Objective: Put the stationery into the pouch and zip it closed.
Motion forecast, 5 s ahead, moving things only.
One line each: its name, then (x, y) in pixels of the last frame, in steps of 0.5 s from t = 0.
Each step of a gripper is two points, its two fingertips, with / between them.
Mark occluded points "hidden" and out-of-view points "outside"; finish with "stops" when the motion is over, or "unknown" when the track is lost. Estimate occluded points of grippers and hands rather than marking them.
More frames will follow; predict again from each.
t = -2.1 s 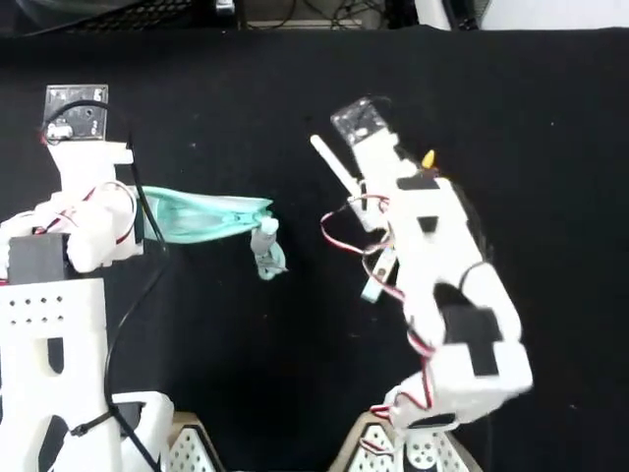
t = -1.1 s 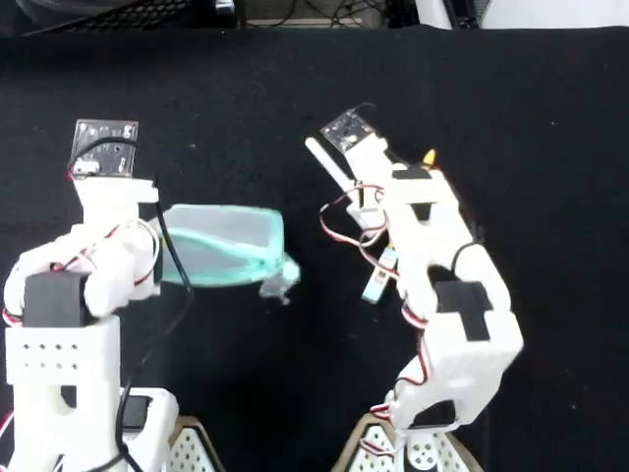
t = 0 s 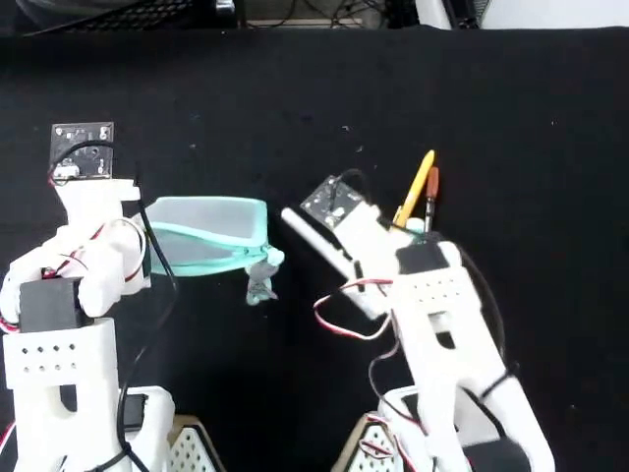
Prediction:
mint green mesh zipper pouch: (204, 234) (194, 229) (177, 212) (169, 204) (170, 203) (176, 204) (189, 209) (224, 224) (259, 240) (277, 249) (280, 250)
white pen: (327, 250) (318, 275) hidden hidden hidden hidden (323, 233) (301, 266) (278, 299) (260, 301) (252, 281)
left gripper: (140, 234)/(147, 234) (130, 231)/(138, 231) (113, 218)/(121, 218) (107, 213)/(115, 213) (107, 213)/(115, 213) (114, 212)/(122, 212) (127, 214)/(135, 214) (159, 224)/(167, 225) (192, 235)/(199, 236) (209, 241)/(216, 243) (211, 240)/(219, 243)
right gripper: (336, 267)/(348, 259) (321, 287)/(333, 277) (288, 266)/(307, 249) (282, 250)/(304, 231) (301, 234)/(315, 224) (299, 215)/(316, 205) (291, 211)/(310, 196) (274, 265)/(290, 243) (258, 319)/(270, 289) (239, 330)/(252, 298) (227, 306)/(243, 277)

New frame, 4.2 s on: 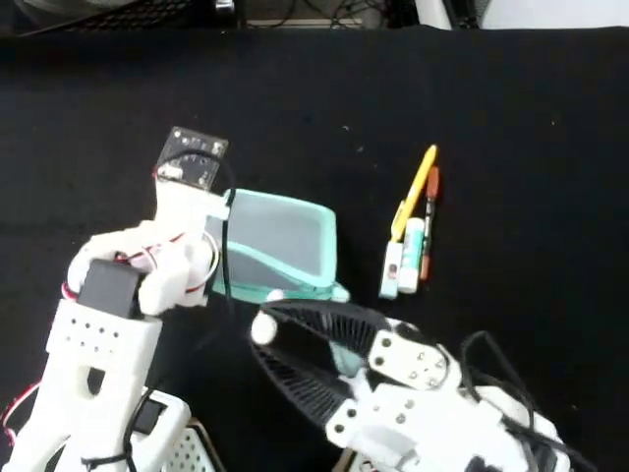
mint green mesh zipper pouch: (273, 246) (280, 251) (274, 244) (267, 238) (253, 231) (229, 220) (210, 211) stops
white pen: (269, 313) (253, 294) (261, 270) (272, 244) (259, 225) (237, 211) (219, 200) stops
light blue rectangular eraser: (391, 269) (391, 269) (391, 269) (391, 269) (391, 269) (391, 269) (391, 270) (390, 271) (388, 272) (367, 287) (359, 293)
left gripper: (204, 239)/(212, 241) (211, 242)/(219, 245) (205, 232)/(213, 234) (199, 222)/(206, 224) (184, 216)/(191, 217) (159, 208)/(166, 209) (139, 203)/(146, 203) stops
right gripper: (252, 341)/(262, 308) (231, 322)/(246, 291) (236, 289)/(252, 261) (266, 271)/(288, 240) (306, 265)/(333, 238) (348, 255)/(380, 241) (382, 248)/(415, 244) (380, 251)/(408, 247) (379, 254)/(401, 250) (350, 270)/(370, 262) (341, 272)/(360, 263)

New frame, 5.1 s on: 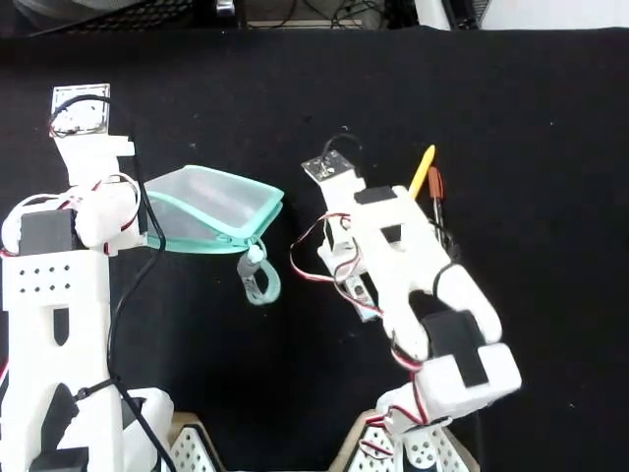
white pen: (219, 200) (219, 199) (219, 198) (218, 198) (219, 192) (219, 189) stops
light blue rectangular eraser: (359, 294) (292, 271) (224, 249) (157, 226) hidden hidden hidden hidden hidden hidden hidden
yellow pen: (413, 195) (413, 195) (413, 195) (413, 195) (413, 195) (413, 195) (413, 195) (411, 194) (400, 193) (362, 229) (345, 265)
right gripper: (340, 271)/(359, 263) (272, 261)/(288, 245) (204, 250)/(217, 227) (137, 239)/(146, 209) (167, 235)/(184, 200) (229, 230)/(261, 190) (393, 197)/(437, 188) (402, 190)/(437, 186) (395, 196)/(414, 194) (360, 238)/(372, 233) (340, 267)/(354, 259)

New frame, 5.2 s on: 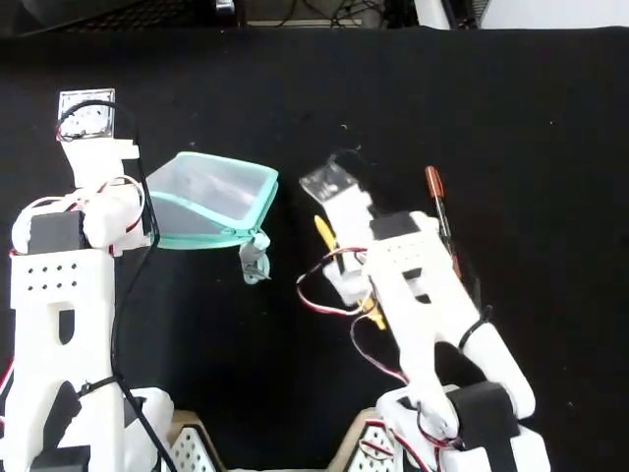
light blue rectangular eraser: hidden hidden hidden hidden hidden hidden (205, 183) (206, 182) (206, 181) (204, 183) (194, 190)
yellow pen: (349, 272) (342, 266) (334, 260) (352, 246) (268, 254) (205, 254) (193, 241) (209, 229) (216, 212) (217, 206) (212, 206)
left gripper: (142, 200)/(149, 200) (142, 200)/(149, 200) (142, 200)/(149, 200) (142, 200)/(149, 200) (142, 200)/(149, 200) (147, 200)/(154, 200) (155, 202)/(163, 202) (158, 203)/(166, 203) (159, 203)/(167, 203) (156, 202)/(164, 202) (147, 192)/(155, 192)
right gripper: (341, 269)/(357, 261) (319, 244)/(338, 234) (316, 241)/(327, 234) (323, 214)/(340, 204) (238, 247)/(255, 228) (172, 265)/(186, 242) (164, 261)/(173, 239) (199, 258)/(214, 230) (236, 258)/(268, 212) (317, 249)/(361, 218) (387, 237)/(435, 232)

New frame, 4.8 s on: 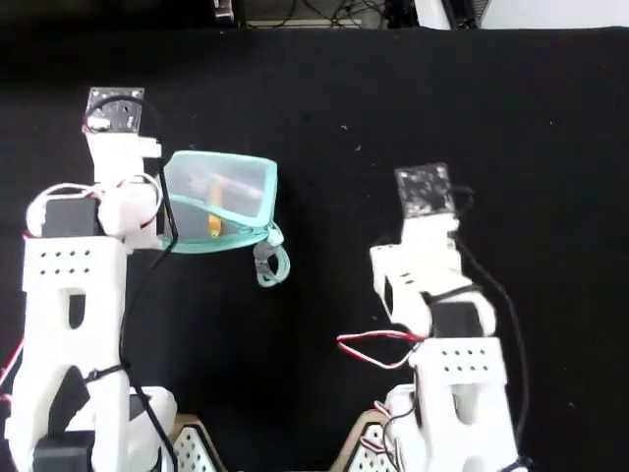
mint green mesh zipper pouch: (216, 202) (204, 198) (197, 165) (197, 159) (202, 172) (218, 204) (197, 179) (201, 178) (205, 178) (208, 175) (208, 167)
white pen: (225, 184) (208, 198) (200, 177) (200, 175) (204, 181) (226, 200) (209, 204) (213, 204) (216, 204) stops
light blue rectangular eraser: (201, 185) (183, 199) (181, 171) (181, 169) (187, 177) (195, 202) (187, 201) (189, 202) stops
yellow pen: (214, 207) (209, 204) (208, 171) (212, 167) (220, 178) (226, 213) (212, 187) (215, 188) (218, 189) (220, 186) (219, 165)
left gripper: (153, 201)/(161, 201) (139, 180)/(146, 180) (135, 147)/(143, 147) (136, 139)/(143, 139) (138, 157)/(145, 157) (145, 183)/(153, 183) (129, 154)/(137, 154) (135, 153)/(143, 153) (141, 152)/(149, 152) (146, 149)/(154, 149) (146, 145)/(153, 145)
right gripper: (383, 239)/(432, 232) (392, 234)/(439, 232) (395, 228)/(441, 226) (395, 228)/(441, 226) (395, 228)/(441, 226) (395, 228)/(441, 226) (395, 228)/(441, 226) (404, 215)/(449, 214) (413, 202)/(456, 201) (421, 190)/(461, 190) (425, 184)/(457, 186)

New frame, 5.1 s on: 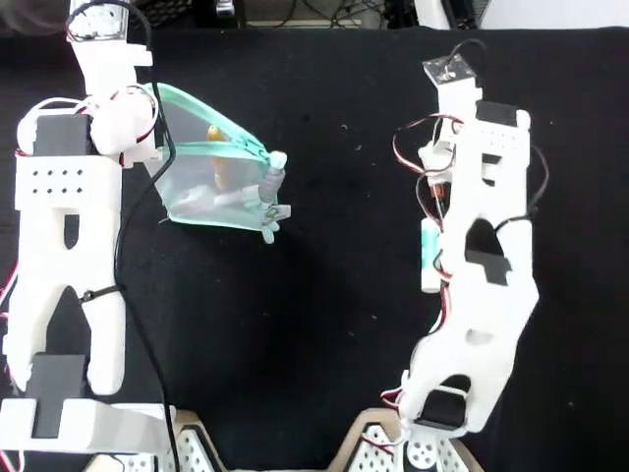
brown-capped marker: (443, 222) (445, 224) (458, 202) (413, 177) (324, 161) (272, 130) (222, 97) (220, 89) (237, 73) (230, 60) (219, 65)
right gripper: (426, 183)/(456, 185) (427, 188)/(445, 188) (439, 159)/(455, 159) (383, 126)/(406, 118) (280, 101)/(313, 79) (227, 78)/(257, 55) (171, 49)/(201, 20) (190, 48)/(223, 27) (222, 30)/(260, 16) (218, 15)/(255, 5) (209, 20)/(243, 12)

